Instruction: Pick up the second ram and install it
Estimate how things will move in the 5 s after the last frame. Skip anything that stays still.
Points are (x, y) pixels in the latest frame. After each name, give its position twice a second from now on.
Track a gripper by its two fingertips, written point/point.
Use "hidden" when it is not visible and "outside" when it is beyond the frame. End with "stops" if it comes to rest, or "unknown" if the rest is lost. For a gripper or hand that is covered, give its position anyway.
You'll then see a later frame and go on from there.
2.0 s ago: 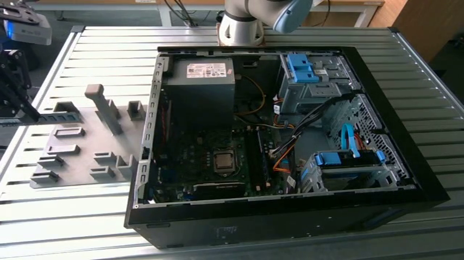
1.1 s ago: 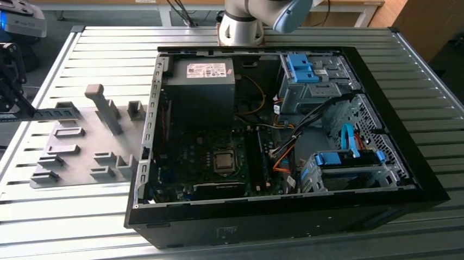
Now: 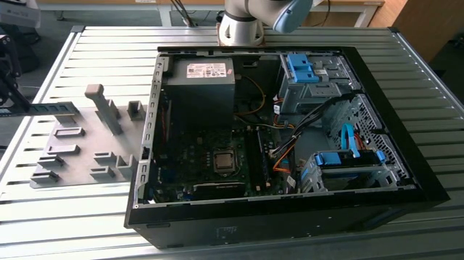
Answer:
RAM stick: (26, 110) (24, 107) (21, 105) (18, 103) (15, 100) (11, 96) (8, 92) (5, 88) (2, 84) stops
gripper: (26, 115)/(25, 117) (24, 113)/(23, 115) (22, 111)/(20, 113) (19, 108)/(18, 111) (16, 106)/(15, 108) (13, 103)/(11, 105) (9, 99)/(8, 101) (5, 95)/(3, 97) (0, 91)/outside outside outside

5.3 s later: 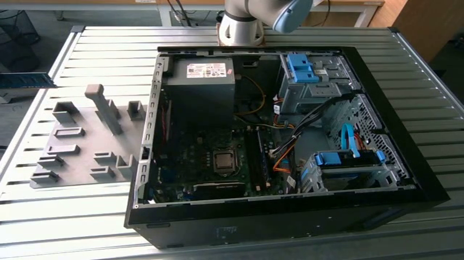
RAM stick: (0, 81) (1, 81) (3, 81) (6, 81) (8, 81) (11, 81) (13, 80) (15, 80) (17, 80) stops
gripper: outside (1, 89)/outside (4, 89)/(2, 91) (6, 88)/(5, 91) (9, 88)/(7, 91) (11, 88)/(9, 91) (13, 88)/(11, 90) (15, 88)/(14, 90) (17, 88)/(15, 90) (19, 88)/(17, 90) (20, 88)/(19, 90)

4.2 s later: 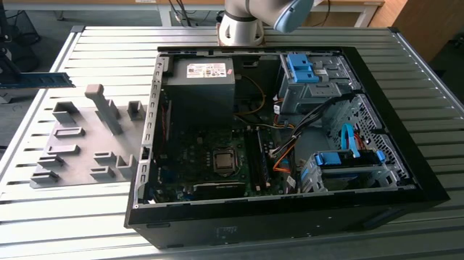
RAM stick: (18, 80) (20, 80) (21, 80) (23, 80) (25, 80) (27, 80) (29, 80) (32, 80) (35, 80) (37, 80) (39, 80)
gripper: (18, 88)/(16, 90) (19, 88)/(18, 90) (21, 88)/(20, 90) (23, 88)/(22, 90) (25, 88)/(24, 90) (27, 88)/(26, 90) (29, 88)/(28, 90) (32, 88)/(31, 90) (35, 87)/(34, 90) (38, 87)/(36, 90) (40, 87)/(39, 89)

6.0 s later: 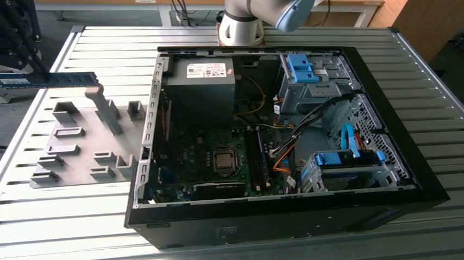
RAM stick: (44, 80) (48, 80) (52, 80) (56, 79) (59, 79) (63, 79) (65, 79) (68, 79) (70, 79) (73, 79) (75, 79)
gripper: (45, 87)/(44, 89) (48, 87)/(47, 89) (53, 87)/(52, 89) (55, 87)/(54, 89) (58, 87)/(57, 89) (61, 87)/(60, 89) (63, 86)/(62, 89) (66, 86)/(65, 88) (68, 86)/(67, 88) (71, 86)/(70, 88) (73, 86)/(72, 88)

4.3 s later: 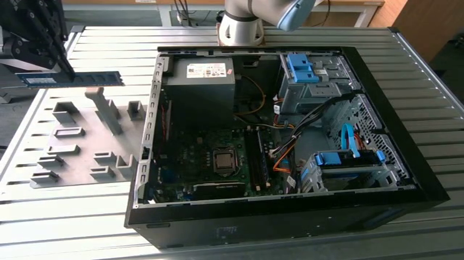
RAM stick: (72, 79) (74, 79) (76, 79) (78, 79) (81, 79) (83, 79) (86, 79) (88, 79) (90, 79) (92, 79) (94, 79)
gripper: (70, 86)/(69, 88) (72, 86)/(71, 88) (74, 86)/(73, 88) (76, 86)/(75, 88) (78, 86)/(77, 88) (81, 86)/(80, 88) (83, 86)/(83, 88) (86, 86)/(85, 88) (87, 86)/(87, 88) (89, 85)/(88, 88) (91, 85)/(90, 87)

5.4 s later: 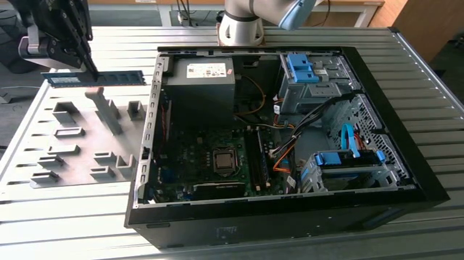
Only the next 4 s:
RAM stick: (95, 79) (97, 79) (99, 79) (100, 79) (102, 79) (104, 79) (106, 79) (109, 78) (111, 78)
gripper: (93, 85)/(92, 87) (94, 85)/(93, 87) (96, 85)/(95, 87) (97, 85)/(97, 87) (99, 85)/(98, 87) (101, 85)/(100, 87) (103, 85)/(103, 87) (106, 85)/(106, 87) (109, 85)/(108, 87)

